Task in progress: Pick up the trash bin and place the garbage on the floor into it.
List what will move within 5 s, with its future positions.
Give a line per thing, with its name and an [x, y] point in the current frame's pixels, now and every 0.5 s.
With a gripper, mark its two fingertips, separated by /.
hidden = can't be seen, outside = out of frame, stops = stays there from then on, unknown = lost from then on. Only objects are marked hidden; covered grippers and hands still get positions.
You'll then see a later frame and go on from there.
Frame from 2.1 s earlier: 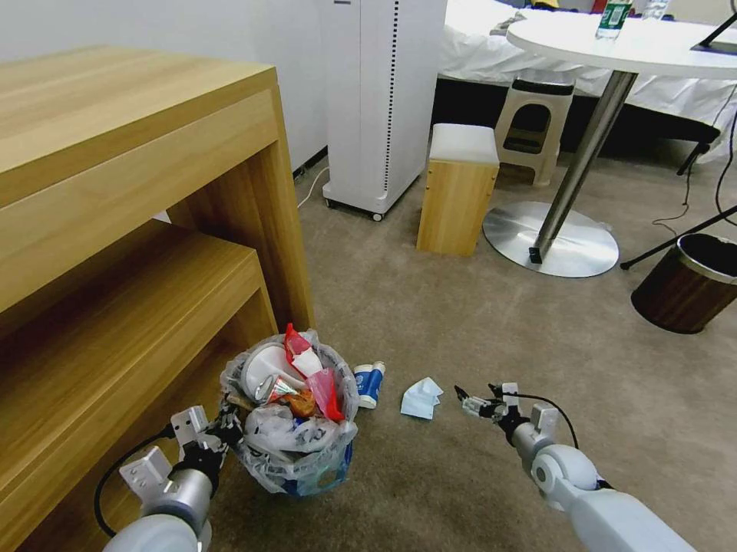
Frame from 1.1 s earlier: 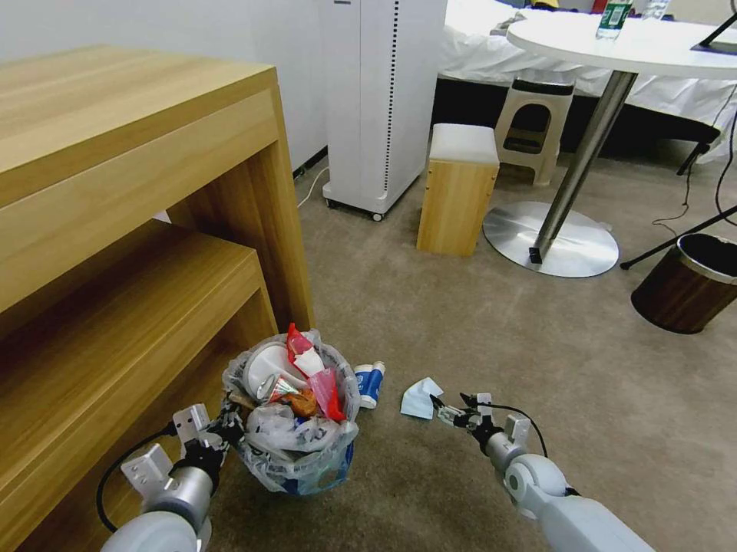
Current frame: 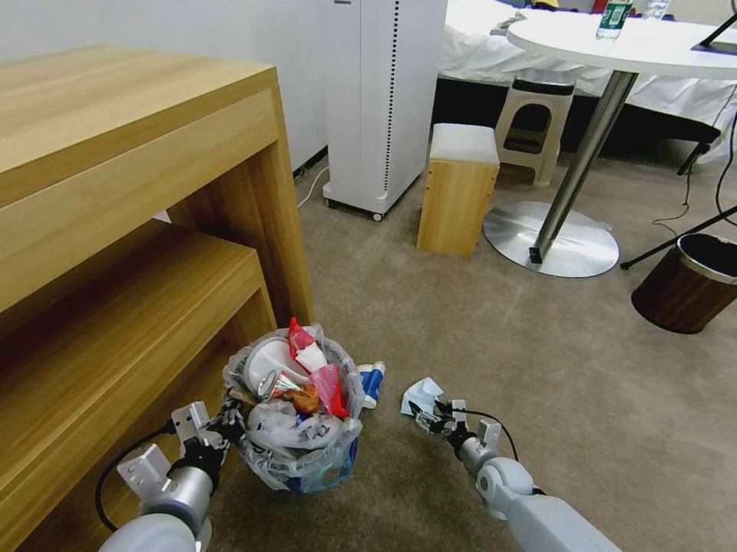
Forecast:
light blue tissue: [421, 398] [421, 398] [420, 398] [417, 398] [416, 399] [420, 399] [433, 374] [419, 331] [383, 300] [352, 325] [332, 352]
robot's right gripper: [436, 403]/[411, 404] [438, 393]/[413, 393] [435, 395]/[412, 395] [422, 397]/[404, 397] [416, 397]/[415, 397] [422, 396]/[422, 396] [439, 370]/[439, 370] [427, 328]/[427, 328] [393, 294]/[393, 294] [354, 323]/[353, 324] [336, 348]/[336, 348]

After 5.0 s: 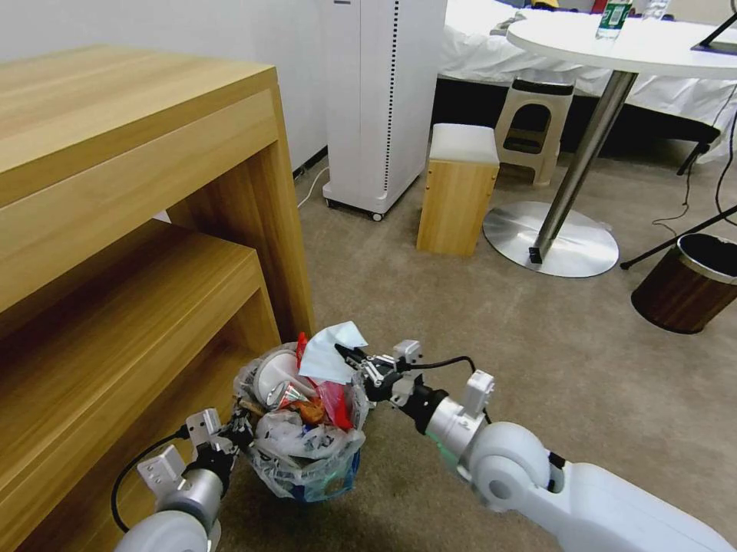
trash bin with plastic liner: [302, 422] [303, 418] [302, 417] [304, 419] [298, 419] [294, 419] [289, 420] [287, 422] stops
light blue tissue: [332, 352] [308, 372] [313, 381] [319, 385] [301, 396] [297, 393] [293, 396] [290, 397] stops
robot's left gripper: [250, 409]/[251, 409] [250, 406]/[251, 406] [250, 404]/[251, 404] [252, 406]/[253, 405] [248, 407]/[249, 407] [243, 408]/[244, 408] [238, 411]/[239, 411] [233, 413]/[234, 413] stops
robot's right gripper: [336, 348]/[336, 348] [311, 368]/[311, 368] [316, 389]/[316, 389] [322, 396]/[318, 398] [332, 390]/[305, 398] [352, 383]/[310, 397] [378, 344]/[337, 351] [418, 327]/[378, 326] [460, 353]/[422, 347] [445, 365]/[413, 362] [428, 368]/[401, 362]

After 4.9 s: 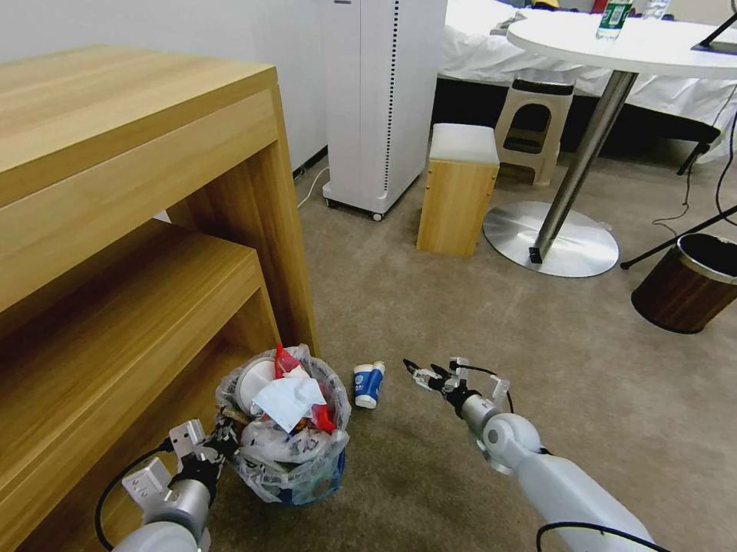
blue and white paper cup: [368, 384] [368, 384] [368, 384] [368, 384] [363, 383] [363, 386] [364, 371] [363, 345] [328, 337] [306, 368] [304, 389]
robot's left gripper: [233, 418]/[234, 418] [237, 419]/[238, 418] [237, 417]/[238, 417] [238, 416]/[239, 415] [239, 415]/[239, 415] [239, 415]/[240, 414] [238, 414]/[239, 414] [237, 416]/[238, 415] [238, 413]/[239, 413] [241, 409]/[242, 409] [245, 407]/[246, 406]
robot's right gripper: [432, 366]/[405, 361] [402, 372]/[377, 366] [393, 374]/[368, 368] [386, 381]/[361, 375] [376, 380]/[359, 376] [372, 384]/[369, 383] [365, 367]/[365, 367] [374, 341]/[374, 341] [336, 329]/[336, 329] [311, 371]/[311, 371] [315, 386]/[315, 386]

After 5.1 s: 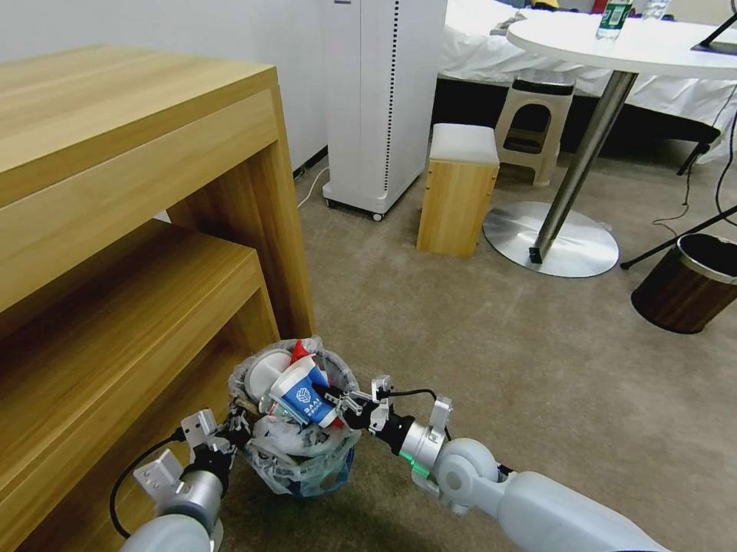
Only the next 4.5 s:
blue and white paper cup: [305, 392] [296, 404] [296, 406] [291, 412] [286, 411] [292, 397] [303, 384] stops
robot's left gripper: [246, 407]/[247, 406] [246, 408]/[247, 408] [244, 413]/[244, 412] [241, 419]/[242, 418] [239, 430]/[240, 429] [239, 430]/[244, 427] [221, 430]/[251, 414] [207, 430]/[251, 407] [194, 410]/[241, 390] [187, 399]/[237, 383]
robot's right gripper: [315, 387]/[315, 387] [305, 381]/[296, 387] [322, 362]/[299, 375] [339, 323]/[317, 333] [363, 289]/[342, 294] [366, 292]/[344, 298] [365, 294]/[343, 301] [365, 294]/[342, 301] [378, 290]/[353, 295] [423, 280]/[390, 283]

